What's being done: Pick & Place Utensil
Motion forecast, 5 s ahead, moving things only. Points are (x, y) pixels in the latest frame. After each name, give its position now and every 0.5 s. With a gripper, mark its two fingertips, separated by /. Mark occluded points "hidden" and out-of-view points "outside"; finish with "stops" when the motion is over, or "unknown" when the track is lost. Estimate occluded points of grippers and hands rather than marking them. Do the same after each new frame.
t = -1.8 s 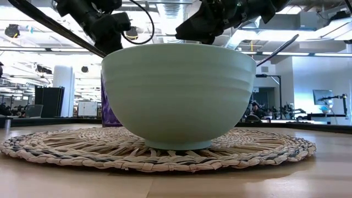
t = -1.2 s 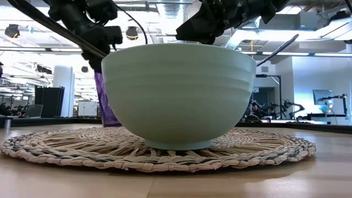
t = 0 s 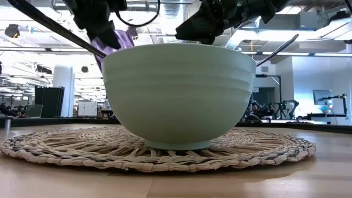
purple translucent cup: (124, 71) (123, 84) (130, 82) (129, 85) (127, 80) (117, 82) (112, 86) (116, 85) (118, 85) (121, 85) (122, 84)
robot's left gripper: (117, 43)/(117, 42) (118, 65)/(117, 63) (130, 56)/(129, 54) (129, 60)/(126, 57) (121, 56)/(120, 56) (103, 58)/(103, 57) (109, 63)/(106, 61) (118, 60)/(115, 58) (121, 57)/(119, 54) (131, 51)/(130, 48) (139, 37)/(137, 34)

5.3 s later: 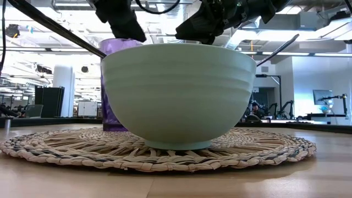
purple straw: hidden hidden hidden hidden hidden hidden hidden (211, 19) (216, 8) (219, 2) (215, 3)
robot's left gripper: (141, 36)/(140, 32) (155, 36)/(155, 34) (157, 35)/(157, 35) (138, 6)/(138, 4) (137, 9)/(137, 7) (142, 21)/(142, 20) (142, 21)/(142, 20) (139, 12)/(138, 10) (136, 4)/(136, 4) outside outside
robot's right gripper: (176, 30)/(176, 35) (179, 44)/(180, 48) (204, 84)/(205, 85) (211, 112)/(213, 113) (202, 128)/(205, 126) (202, 129)/(203, 129) (199, 104)/(199, 104) (215, 31)/(215, 31) (214, 2)/(214, 2) outside outside

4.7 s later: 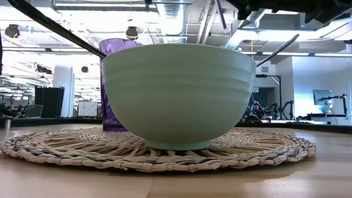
purple straw: (218, 2) (213, 4) (213, 5) (212, 6) (211, 7) (210, 8) (182, 18) (149, 30) (115, 42) (107, 47) (106, 50)
robot's right gripper: outside (212, 0)/(212, 0) outside (212, 5)/(212, 5) (212, 9)/(212, 9) (211, 15)/(211, 15) (212, 12)/(211, 17) (213, 10)/(210, 18) (213, 10)/(210, 18) (213, 10)/(210, 18) (213, 6)/(210, 14)

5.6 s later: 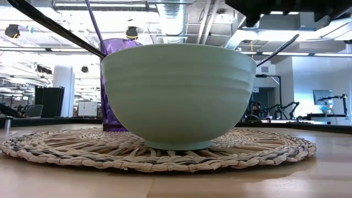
robot's left gripper: outside outside outside (77, 10)/(77, 9) (87, 25)/(87, 24) (97, 50)/(96, 50) (96, 62)/(96, 62) stops
robot's right gripper: outside (255, 19)/(255, 20) (269, 20)/(269, 20) (280, 22)/(280, 22) (278, 21)/(278, 21) (276, 22)/(276, 22) (273, 35)/(273, 35) (270, 49)/(270, 49) (270, 57)/(270, 57) stops

